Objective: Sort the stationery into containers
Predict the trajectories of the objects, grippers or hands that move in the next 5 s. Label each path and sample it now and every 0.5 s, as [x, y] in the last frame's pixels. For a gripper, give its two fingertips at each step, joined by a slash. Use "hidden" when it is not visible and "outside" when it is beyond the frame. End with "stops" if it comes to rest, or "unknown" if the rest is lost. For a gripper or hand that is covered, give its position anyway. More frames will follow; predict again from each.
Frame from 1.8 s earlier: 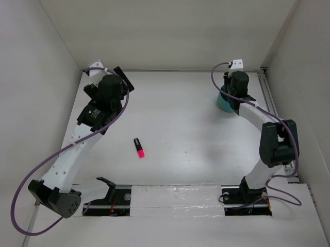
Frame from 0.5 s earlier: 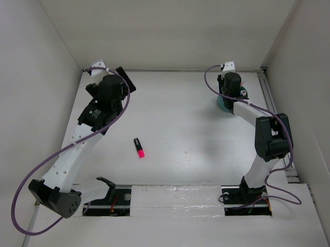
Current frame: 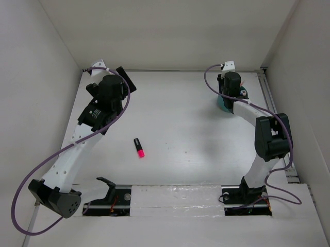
black highlighter with pink cap: [139, 148] [139, 148] [139, 148] [139, 148] [139, 148] [139, 148] [139, 148] [141, 142] [146, 131] [150, 121] [153, 113]
robot's left gripper: [107, 91]/[127, 80] [108, 91]/[128, 80] [107, 91]/[127, 81] [117, 109]/[135, 98] [127, 137]/[144, 128] [130, 146]/[147, 138] [132, 148]/[144, 142] [135, 146]/[138, 145] [139, 143]/[142, 141] [147, 120]/[149, 117] [149, 106]/[150, 102]
robot's right gripper: [223, 84]/[228, 83] [222, 84]/[230, 83] [194, 84]/[208, 79] [186, 104]/[205, 96] [187, 117]/[205, 107] [186, 125]/[202, 113] [190, 126]/[206, 114] [190, 127]/[205, 115] [186, 129]/[201, 116] [172, 141]/[182, 126] [158, 144]/[165, 129]

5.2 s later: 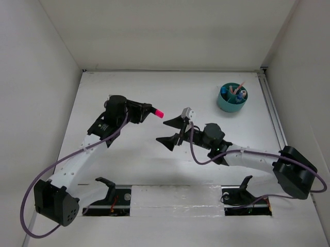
black highlighter with pink cap: [154, 111] [151, 102] [151, 100] [151, 98] [151, 97] [152, 97] [154, 96] [154, 95] [153, 94] [153, 94] hidden
robot's left gripper: [149, 109]/[150, 105] [147, 100]/[146, 97] [143, 97]/[141, 94] [146, 97]/[145, 94] [148, 96]/[147, 93] [149, 97]/[148, 93] [150, 96]/[148, 93] [151, 96]/[149, 92] [151, 92]/[150, 89] [154, 103]/[151, 85] [137, 85]/[147, 67]
robot's right gripper: [155, 138]/[162, 123] [153, 137]/[162, 126] [153, 122]/[164, 111] [150, 112]/[161, 101] [149, 103]/[159, 93] [151, 98]/[155, 94] [153, 96]/[155, 93] [154, 95]/[156, 93] [154, 92]/[156, 90] [153, 94]/[155, 91] [182, 82]/[185, 80]

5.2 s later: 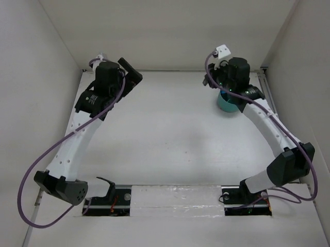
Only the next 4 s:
robot's left gripper: [125, 89]/[140, 75] [109, 110]/[129, 101] [111, 116]/[131, 109] [110, 115]/[130, 108] [110, 115]/[130, 108] [111, 115]/[130, 108] [108, 112]/[128, 105] [86, 106]/[107, 95] [90, 122]/[109, 111]
robot's right gripper: [206, 75]/[209, 74] [224, 84]/[227, 83] [223, 82]/[226, 81] [224, 87]/[227, 86] [224, 90]/[227, 89] [222, 90]/[227, 88] [207, 78]/[225, 70] [220, 96]/[241, 88] [235, 113]/[258, 105]

